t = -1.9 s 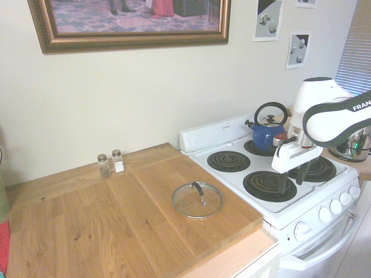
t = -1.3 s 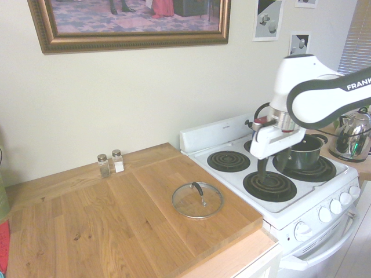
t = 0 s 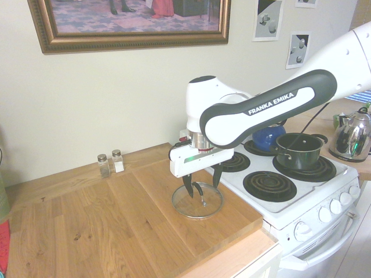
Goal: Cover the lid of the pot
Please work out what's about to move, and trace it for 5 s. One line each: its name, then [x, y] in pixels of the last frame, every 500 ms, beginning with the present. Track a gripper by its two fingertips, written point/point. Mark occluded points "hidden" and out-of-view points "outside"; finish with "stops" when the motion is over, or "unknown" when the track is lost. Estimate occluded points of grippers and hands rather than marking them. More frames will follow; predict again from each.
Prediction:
glass pot lid: [197, 199] [197, 199] [197, 199] [199, 199] [204, 194] [217, 172] [231, 151] [261, 129] [276, 132] [291, 136] [296, 138]
robot gripper: [192, 197]/[215, 189] [192, 197]/[213, 189] [192, 196]/[210, 190] [196, 195]/[207, 192] [203, 188]/[208, 187] [217, 167]/[222, 166] [230, 145]/[236, 144] [260, 123]/[266, 122] [275, 127]/[280, 127] [289, 131]/[295, 131] [294, 133]/[299, 133]

